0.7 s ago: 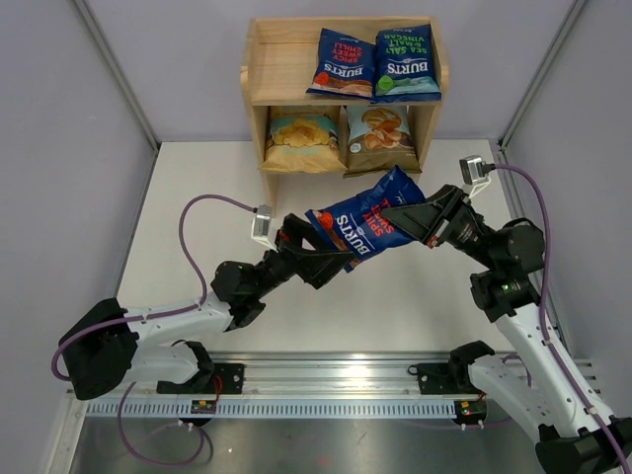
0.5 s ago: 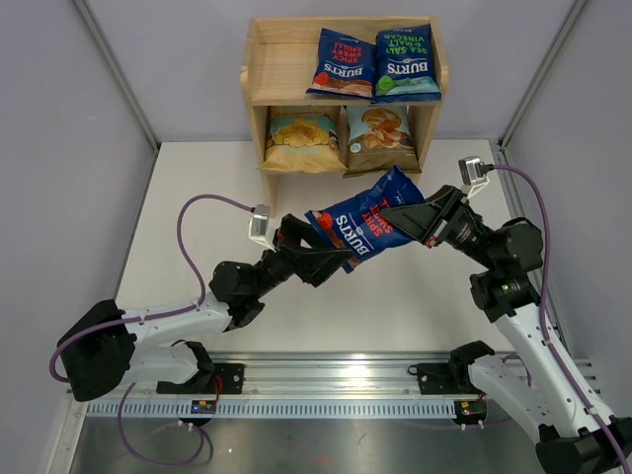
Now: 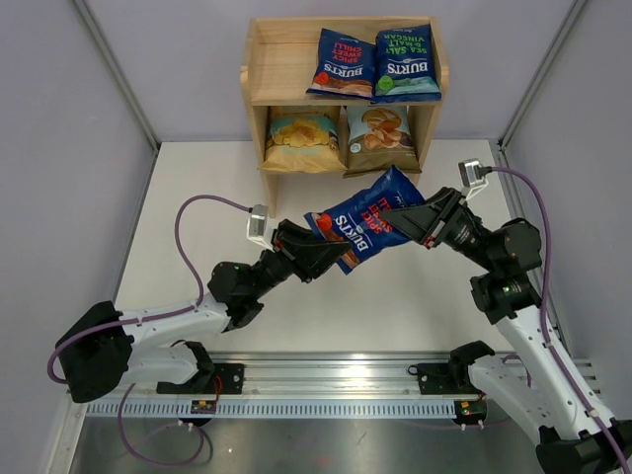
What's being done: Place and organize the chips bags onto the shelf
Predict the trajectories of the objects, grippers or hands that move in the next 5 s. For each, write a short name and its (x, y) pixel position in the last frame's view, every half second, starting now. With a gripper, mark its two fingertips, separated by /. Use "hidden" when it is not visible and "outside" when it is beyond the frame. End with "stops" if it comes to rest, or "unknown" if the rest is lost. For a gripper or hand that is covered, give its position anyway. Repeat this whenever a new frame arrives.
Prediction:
blue Burts spicy sweet chilli chips bag: (364, 219) (331, 168) (271, 98) (248, 66) (266, 37) (268, 40) (286, 49) (288, 53) stops
robot's left gripper: (349, 236)/(350, 241) (325, 222)/(326, 227) (261, 134)/(265, 133) (246, 96)/(252, 91) (265, 60)/(271, 54) (272, 61)/(278, 56) (288, 71)/(293, 66) (293, 76)/(297, 70) (280, 85)/(297, 64) (261, 92)/(282, 72) (258, 82)/(265, 76)
robot's right gripper: (382, 212)/(381, 211) (410, 203)/(424, 203) (423, 205)/(445, 211) (427, 210)/(449, 216) (433, 218)/(454, 223) (440, 228)/(461, 230) (443, 232)/(464, 234) stops

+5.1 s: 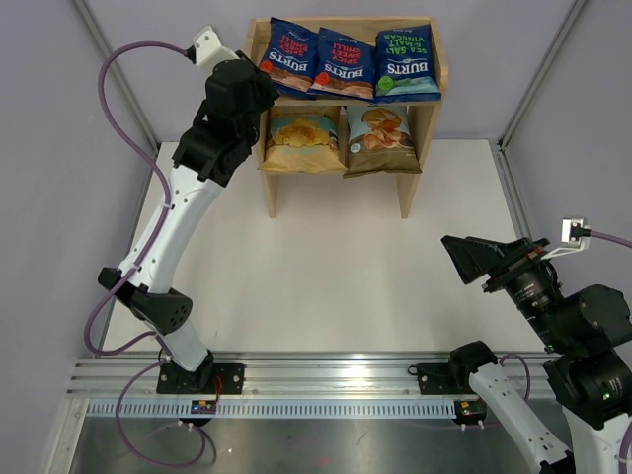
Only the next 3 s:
robot's left gripper: (257, 80)/(265, 74) (259, 81)/(267, 76) (252, 90)/(270, 78) (223, 111)/(261, 93) (189, 190)/(230, 187) (184, 238)/(226, 240) (183, 257)/(223, 258)
robot's right gripper: (446, 235)/(467, 236) (446, 236)/(468, 236) (444, 235)/(467, 235) (428, 224)/(458, 228) (446, 227)/(486, 231) (444, 236)/(485, 239) (445, 244)/(486, 246)

